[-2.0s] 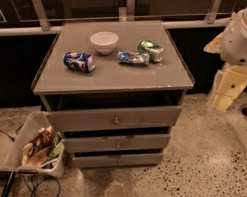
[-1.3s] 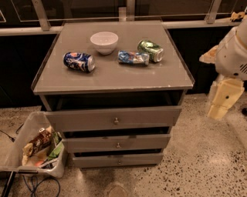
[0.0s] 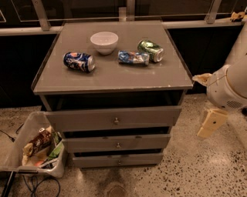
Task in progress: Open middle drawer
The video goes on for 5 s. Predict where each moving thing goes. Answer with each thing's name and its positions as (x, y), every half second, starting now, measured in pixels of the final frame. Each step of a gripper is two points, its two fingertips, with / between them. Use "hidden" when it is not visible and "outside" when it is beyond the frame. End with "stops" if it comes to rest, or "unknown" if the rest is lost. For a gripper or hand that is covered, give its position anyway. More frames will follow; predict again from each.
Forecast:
robot gripper: (193, 78)/(202, 137) (178, 94)/(186, 146) (169, 109)/(175, 157) (164, 118)/(168, 166) (164, 120)/(168, 169) (161, 121)/(165, 169) (151, 125)/(156, 172) (144, 130)/(150, 174) (140, 132)/(146, 174) (141, 131)/(143, 171) (142, 132)/(143, 169)

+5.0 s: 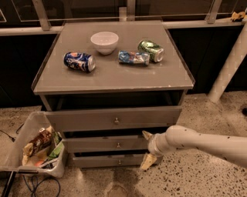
gray drawer with metal knob: (117, 141) (117, 141) (117, 141) (117, 141) (117, 141) (117, 141) (117, 142) (116, 144) (116, 145) (115, 146) (115, 147)
robot gripper: (142, 132)/(143, 169) (141, 131)/(142, 169) (140, 131)/(140, 168) (139, 131)/(138, 165) (139, 132)/(137, 162) (139, 132)/(136, 153) (139, 134)/(137, 149) (138, 137)/(136, 151) (138, 139)/(136, 152) (137, 141)/(136, 153) (137, 143)/(136, 155)

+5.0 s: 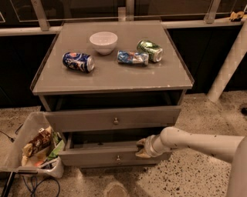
gray drawer with metal knob: (115, 147) (115, 149) (116, 152) (115, 152) (115, 152) (115, 153) (115, 154) (115, 157) (115, 160) stops
robot gripper: (137, 143)/(136, 155) (137, 147)/(136, 159) (139, 152)/(138, 164) (139, 153)/(138, 166) (139, 154)/(138, 166) (140, 154)/(138, 167) (142, 155)/(140, 169) (143, 164)/(142, 174) (142, 172)/(142, 180) (142, 174)/(142, 182) (142, 174)/(142, 182)

